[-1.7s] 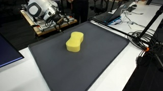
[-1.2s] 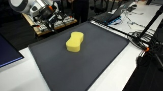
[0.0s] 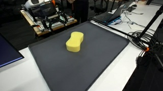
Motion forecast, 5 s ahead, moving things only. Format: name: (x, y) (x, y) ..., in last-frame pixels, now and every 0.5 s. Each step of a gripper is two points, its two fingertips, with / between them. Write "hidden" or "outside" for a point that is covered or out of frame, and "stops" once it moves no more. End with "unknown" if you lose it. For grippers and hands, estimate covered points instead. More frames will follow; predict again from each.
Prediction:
gripper: (54, 34)/(66, 30) (60, 38)/(71, 34) (65, 41)/(75, 38) (72, 39)/(81, 36) (75, 39)/(82, 37) (73, 41)/(82, 39) (73, 47)/(81, 43) (73, 50)/(80, 47) (74, 50)/(77, 49) (74, 49)/(75, 49) (73, 48)/(74, 48)

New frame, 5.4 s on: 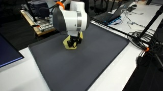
gripper: (73, 48)/(74, 47) (72, 48)/(76, 46) (71, 45)/(79, 43) (68, 42)/(78, 40) (64, 39)/(75, 36) (63, 38)/(74, 34) (60, 39)/(70, 36) (60, 40)/(70, 36) (61, 39)/(71, 37) (56, 38)/(64, 38) (52, 37)/(58, 38)

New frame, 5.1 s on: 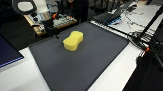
gripper: (52, 37)/(58, 38) (59, 35)/(65, 36) (67, 31)/(73, 30) (68, 29)/(75, 28) (70, 27)/(78, 26) (71, 26)/(79, 26) (71, 26)/(79, 26) (73, 24)/(81, 24) (72, 25)/(81, 25) (70, 27)/(78, 27) (73, 26)/(80, 25)

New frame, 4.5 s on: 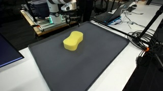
gripper: (70, 27)/(78, 27) (73, 26)/(80, 25) (73, 26)/(80, 25) (73, 27)/(79, 26) (77, 27)/(82, 27) (85, 24)/(90, 22) (85, 24)/(91, 22) (83, 25)/(86, 24) (79, 25)/(79, 26) (76, 24)/(74, 26) (72, 21)/(75, 23)

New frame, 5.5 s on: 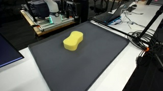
gripper: (68, 18)/(75, 22) (66, 22)/(77, 26) (66, 28)/(78, 31) (72, 35)/(84, 38) (80, 35)/(90, 38) (80, 33)/(89, 38) (77, 32)/(84, 37) (76, 30)/(84, 33) (76, 30)/(84, 33) (74, 32)/(82, 34) (73, 34)/(81, 36)

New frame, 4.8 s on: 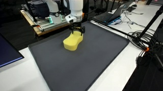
gripper: (73, 33)/(81, 35) (73, 34)/(81, 35) (74, 35)/(82, 36) (74, 36)/(81, 37) (75, 37)/(79, 38) (77, 37)/(78, 38) stops

